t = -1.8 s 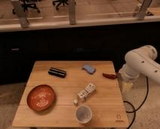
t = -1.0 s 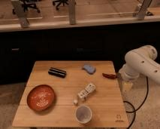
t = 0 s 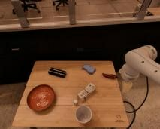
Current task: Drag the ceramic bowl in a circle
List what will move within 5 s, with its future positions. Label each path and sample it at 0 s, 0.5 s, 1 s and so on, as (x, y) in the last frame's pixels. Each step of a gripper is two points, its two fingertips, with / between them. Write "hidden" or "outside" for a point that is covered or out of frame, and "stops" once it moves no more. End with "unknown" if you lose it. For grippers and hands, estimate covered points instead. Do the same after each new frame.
robot's right gripper: (124, 93)/(119, 75) (124, 93)/(119, 75) (124, 93)/(119, 75) (124, 93)/(119, 75) (115, 92)/(110, 74) (109, 91)/(104, 73) (103, 90)/(97, 73) (96, 89)/(88, 72) (89, 89)/(80, 73) (83, 89)/(73, 74) (81, 89)/(69, 75)

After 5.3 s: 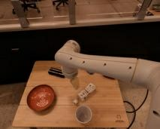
red ceramic bowl: (41, 98) (41, 98) (41, 98) (41, 98) (41, 98) (41, 98) (41, 98) (41, 98) (40, 98) (40, 98) (47, 93)
robot's right gripper: (77, 89)/(64, 76) (73, 90)/(59, 79) (70, 91)/(55, 81) (68, 93)/(52, 85) (66, 95)/(50, 89) (63, 97)/(46, 93) (62, 100)/(45, 95) (61, 101)/(45, 96) (59, 102)/(44, 97) (55, 101)/(49, 99) (59, 99)/(57, 98)

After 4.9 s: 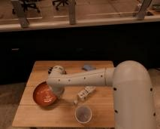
red ceramic bowl: (46, 94) (50, 91) (51, 91) (52, 90) (53, 89) (54, 88) (55, 87) (57, 86) (57, 86) (58, 85) (58, 85)
robot's right gripper: (58, 99)/(56, 98) (61, 98)/(60, 97) (62, 97)/(61, 96) (63, 96)/(62, 95) (64, 96)/(62, 95) (65, 95)/(63, 94) (66, 94)/(64, 93) (67, 93)/(66, 92) (68, 93)/(66, 92) (69, 92)/(67, 91) (68, 91)/(67, 90)

